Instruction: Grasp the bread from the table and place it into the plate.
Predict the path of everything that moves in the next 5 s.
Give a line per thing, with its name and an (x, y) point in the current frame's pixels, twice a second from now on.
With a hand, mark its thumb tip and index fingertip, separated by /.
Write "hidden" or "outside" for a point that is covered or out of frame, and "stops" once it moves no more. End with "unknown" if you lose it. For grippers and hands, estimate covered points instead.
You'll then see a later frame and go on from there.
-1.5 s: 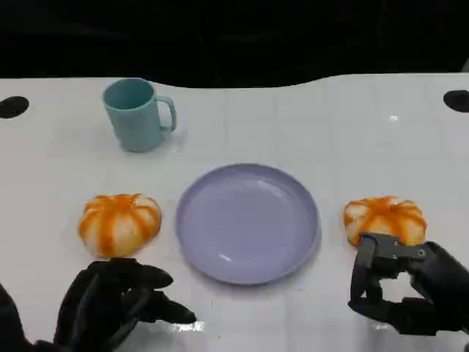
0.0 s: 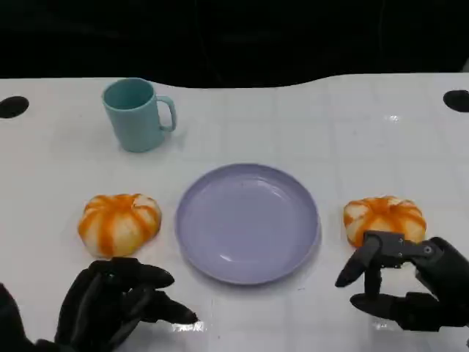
orange striped bread bun: (385, 229) (385, 229) (385, 229) (385, 229) (385, 229) (385, 229) (386, 222) (386, 204) (374, 184) (329, 173) (274, 192)
right black robot hand: (350, 299)/(337, 285) (361, 283)/(330, 227) (380, 280)/(336, 216) (398, 276)/(343, 205) (391, 272)/(336, 211) (389, 276)/(336, 218) (376, 254)/(341, 219) (367, 231)/(353, 223) (354, 216)/(350, 211) (311, 205)/(312, 202) (263, 223)/(261, 216)

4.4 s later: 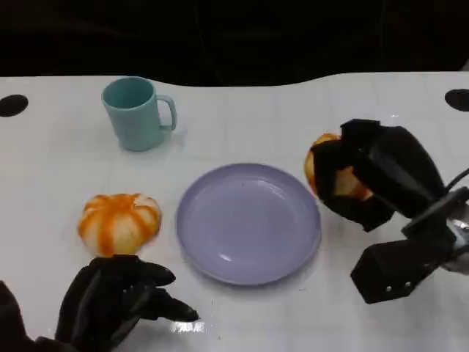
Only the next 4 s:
orange striped bread bun: (342, 169) (278, 188) (257, 205) (235, 221) (223, 231) stops
right black robot hand: (323, 201)/(324, 198) (264, 220)/(265, 219) (261, 233)/(245, 208) (258, 246)/(225, 198) (270, 258)/(228, 199) (303, 268)/(267, 219) (322, 281)/(300, 250) (341, 294)/(332, 280) (353, 302)/(352, 298)

